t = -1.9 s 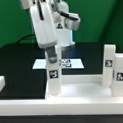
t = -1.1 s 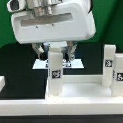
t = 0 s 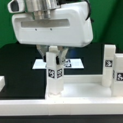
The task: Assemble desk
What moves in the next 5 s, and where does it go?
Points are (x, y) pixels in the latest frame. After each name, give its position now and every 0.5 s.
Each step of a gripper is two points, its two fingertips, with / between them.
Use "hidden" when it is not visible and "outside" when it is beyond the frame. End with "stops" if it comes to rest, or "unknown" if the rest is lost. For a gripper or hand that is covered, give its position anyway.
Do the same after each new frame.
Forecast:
gripper: (49, 62)/(59, 63) (51, 62)/(54, 65) (50, 62)/(62, 65) (43, 63)/(67, 64) (44, 63)/(67, 62) (49, 62)/(59, 64) (51, 62)/(52, 65) (51, 60)/(62, 64) (49, 59)/(70, 62) (41, 65)/(68, 64) (48, 64)/(60, 65)

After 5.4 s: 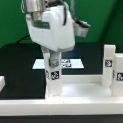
gripper: (49, 62)/(55, 65) (51, 63)/(53, 66) (46, 63)/(64, 67) (42, 64)/(69, 64) (47, 65)/(64, 64) (51, 64)/(61, 66) (54, 64)/(57, 67) (56, 64)/(52, 68) (59, 63)/(52, 70) (52, 64)/(65, 69) (44, 64)/(64, 66)

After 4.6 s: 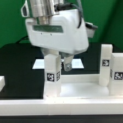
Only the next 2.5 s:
gripper: (50, 64)/(66, 68) (47, 64)/(61, 66) (51, 64)/(58, 66) (57, 64)/(55, 68) (58, 64)/(53, 70) (60, 49)/(53, 54)

